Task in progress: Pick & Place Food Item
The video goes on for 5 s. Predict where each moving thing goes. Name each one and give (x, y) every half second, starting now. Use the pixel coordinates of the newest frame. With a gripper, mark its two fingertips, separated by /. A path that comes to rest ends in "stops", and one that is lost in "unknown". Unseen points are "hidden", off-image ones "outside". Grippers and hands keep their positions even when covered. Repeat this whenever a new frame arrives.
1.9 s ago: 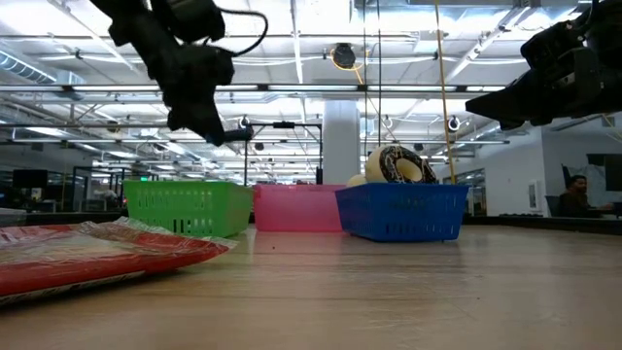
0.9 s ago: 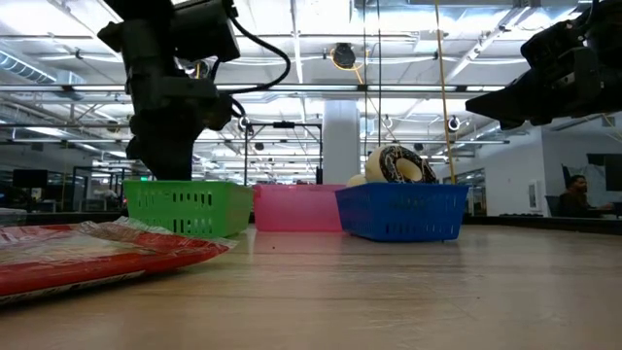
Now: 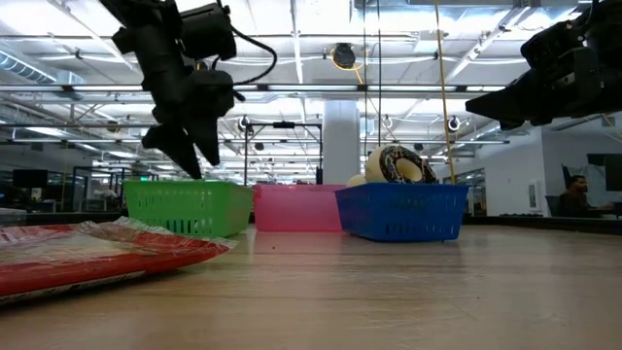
small silver snack pack: hidden hidden hidden hidden hidden (225, 152) (213, 151) (202, 194) hidden hidden hidden
robot's left gripper: (202, 177)/(217, 164) (226, 173)/(241, 169) (222, 219)/(236, 221) (222, 225)/(232, 227) (228, 205)/(230, 205) (220, 159)/(222, 157) (207, 159)/(211, 157) (201, 192)/(205, 192) (207, 190)/(211, 189) stops

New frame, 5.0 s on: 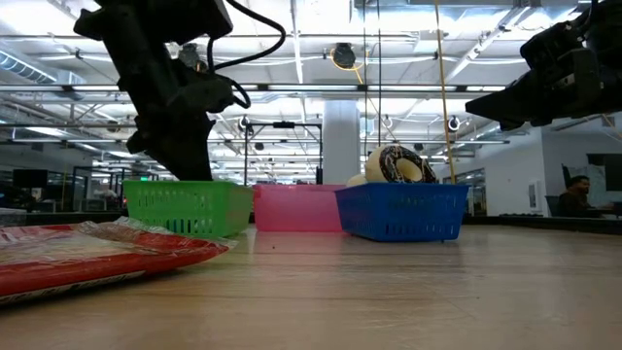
robot's left gripper: (207, 193)/(211, 191) (208, 193)/(213, 192) (208, 195)/(211, 193) (211, 193)/(215, 192) (208, 195)/(212, 193) (216, 192)/(219, 191) (183, 206)/(202, 198) (160, 72)/(177, 13) outside outside outside

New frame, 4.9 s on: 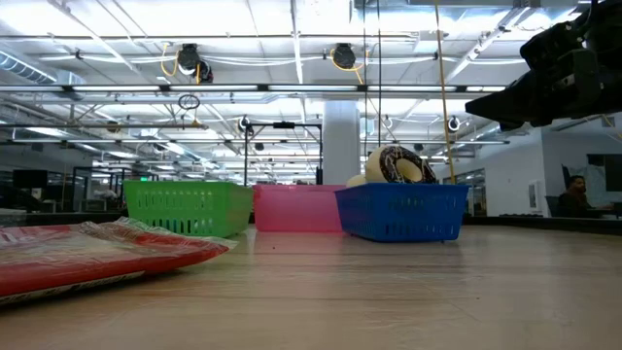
red food packet: hidden hidden hidden (37, 68) (136, 68) (235, 97) (290, 146) (317, 179) hidden hidden hidden
robot's left gripper: outside outside outside (1, 101)/(2, 101) (181, 39)/(181, 38) (308, 55)/(308, 55) (337, 132)/(339, 131) (324, 158)/(329, 157) (316, 160)/(332, 156) (308, 59)/(324, 45) outside

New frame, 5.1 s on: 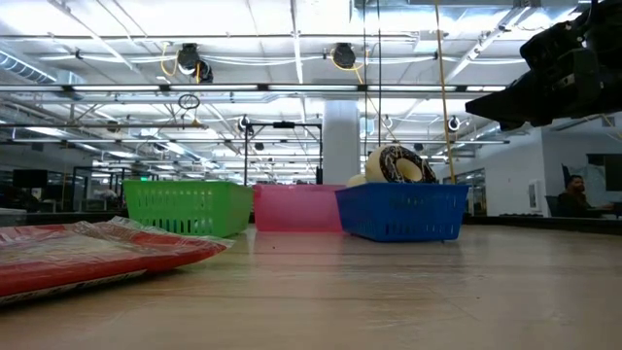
red food packet: hidden hidden hidden hidden hidden hidden (29, 93) (121, 38) (279, 41) (317, 80) (315, 129)
robot's left gripper: outside outside outside outside outside outside outside (165, 27)/(165, 27) (290, 25)/(290, 25) (314, 64)/(314, 64) (321, 138)/(321, 137)

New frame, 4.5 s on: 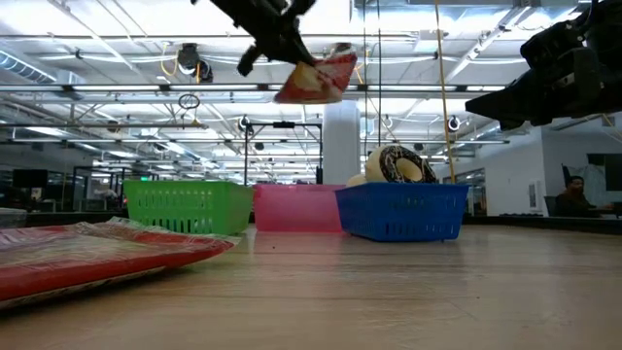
red food packet: (317, 80) (315, 129) (314, 179) hidden hidden hidden hidden hidden hidden hidden hidden
robot's left gripper: (314, 64)/(314, 64) (321, 138)/(321, 137) (314, 172)/(314, 172) (301, 182)/(305, 181) (299, 161)/(313, 156) (314, 31)/(326, 13) outside (93, 72)/(94, 17) (84, 164)/(106, 151) (58, 210)/(78, 207) (95, 202)/(116, 191)

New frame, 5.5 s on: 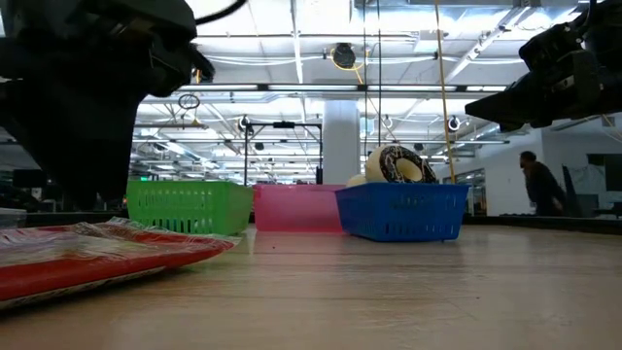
red food packet: (88, 259) (88, 259) (88, 259) (93, 255) (113, 236) (134, 217) (208, 145) (312, 87) (326, 157) (325, 188) hidden
robot's left gripper: (88, 209)/(112, 201) (94, 210)/(113, 203) (93, 210)/(116, 202) (68, 213)/(85, 209) (58, 264)/(81, 257) (118, 252)/(119, 252) (263, 46)/(264, 45) (297, 67)/(297, 67) (312, 140)/(312, 140) (303, 170)/(306, 168) (299, 142)/(312, 130)

